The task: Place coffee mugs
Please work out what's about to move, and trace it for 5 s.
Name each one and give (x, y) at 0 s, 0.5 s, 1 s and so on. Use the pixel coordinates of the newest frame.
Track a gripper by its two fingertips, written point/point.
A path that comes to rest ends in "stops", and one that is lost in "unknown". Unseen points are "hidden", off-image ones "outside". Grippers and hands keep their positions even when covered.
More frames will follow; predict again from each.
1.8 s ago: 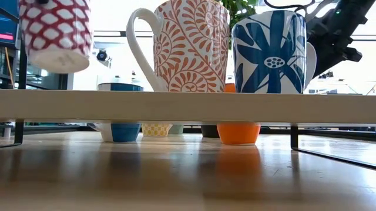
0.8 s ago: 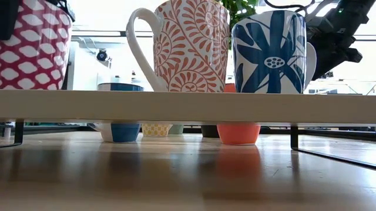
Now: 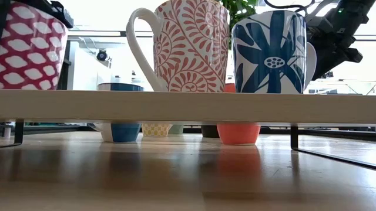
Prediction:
red mug with white spots: (25, 50) (18, 52) stops
left gripper: (0, 38)/(7, 38) (0, 35)/(9, 35) outside outside (150, 47)/(160, 45) (155, 64)/(169, 61) (161, 80)/(177, 78) (164, 99)/(184, 96) (164, 109)/(185, 107) (161, 108)/(181, 107) (158, 109)/(176, 108)
right gripper: (295, 89)/(300, 90) (295, 89)/(300, 90) (295, 89)/(299, 90) (294, 88)/(298, 89) (291, 86)/(295, 87) (291, 86)/(295, 87) (290, 86)/(294, 87) stops

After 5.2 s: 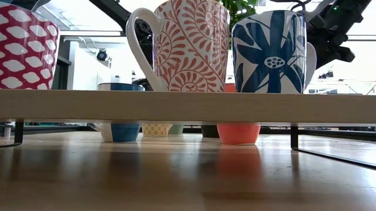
pale green mug: (171, 116) (173, 116) (175, 116) (175, 115) (175, 115) (176, 116) hidden (149, 15) (134, 8) (89, 9) (29, 19)
left gripper: (157, 109)/(174, 108) (161, 109)/(172, 108) (164, 110)/(169, 109) (165, 109)/(170, 108) (165, 109)/(170, 108) (164, 100)/(168, 99) (158, 65)/(162, 64) (142, 20)/(148, 19) outside outside outside

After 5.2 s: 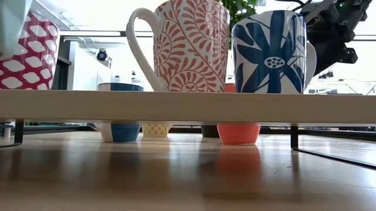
pale green mug: (6, 23) (5, 33) (3, 30) (2, 28) (1, 19) (1, 12) (1, 8) stops
right gripper: (291, 87)/(295, 88) (292, 87)/(296, 88) (292, 87)/(296, 88) (292, 87)/(296, 88) (292, 87)/(296, 88) (292, 87)/(296, 88) (292, 87)/(296, 88) (292, 87)/(296, 88) (292, 87)/(296, 88) (296, 85)/(301, 86) (316, 75)/(320, 75)

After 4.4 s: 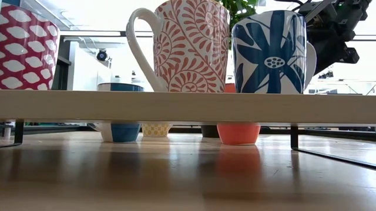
rounded matte black mug: hidden hidden hidden hidden hidden hidden hidden hidden hidden (147, 0) (131, 3)
left gripper: outside outside (123, 41)/(127, 41) (118, 43)/(122, 43) (115, 44)/(120, 43) (106, 35)/(110, 35) (95, 23)/(99, 23) outside outside outside outside
right gripper: (293, 87)/(297, 88) (312, 77)/(317, 77) (324, 70)/(328, 70) outside outside outside outside outside outside outside outside

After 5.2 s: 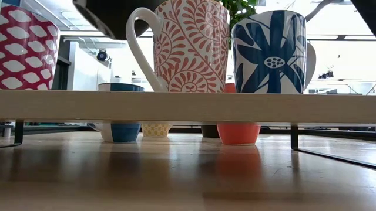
rounded matte black mug: (120, 5) (113, 8) (105, 14) (105, 25) (106, 36) (108, 40) (109, 45) (112, 46) (116, 47) (117, 47) (120, 48)
tall white mug with orange leaf pattern: (185, 46) (185, 46) (185, 46) (191, 46) (196, 46) (199, 45) (202, 45) stops
white mug with blue flower: (271, 55) (271, 55) (271, 55) (272, 55) (273, 55) (275, 55) (278, 55) stops
right gripper: outside outside (128, 7)/(135, 11) (128, 18)/(135, 21) (128, 28)/(135, 32) (128, 32)/(135, 36) (128, 36)/(135, 39) (131, 38)/(138, 41) (133, 39)/(140, 42) (134, 39)/(141, 43) (136, 40)/(143, 43)

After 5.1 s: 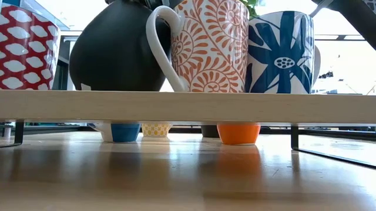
rounded matte black mug: (121, 49) (117, 44) (117, 46) (109, 50) (106, 49) (103, 50) stops
left gripper: outside outside outside outside outside outside outside outside outside (162, 46)/(165, 46) (156, 70)/(161, 69)
right gripper: (137, 40)/(144, 43) (134, 36)/(141, 40) (133, 37)/(143, 41) (122, 36)/(147, 45) (118, 32)/(145, 41) (119, 20)/(141, 29) (124, 8)/(136, 17) outside outside (322, 47)/(327, 47) (324, 59)/(330, 59)

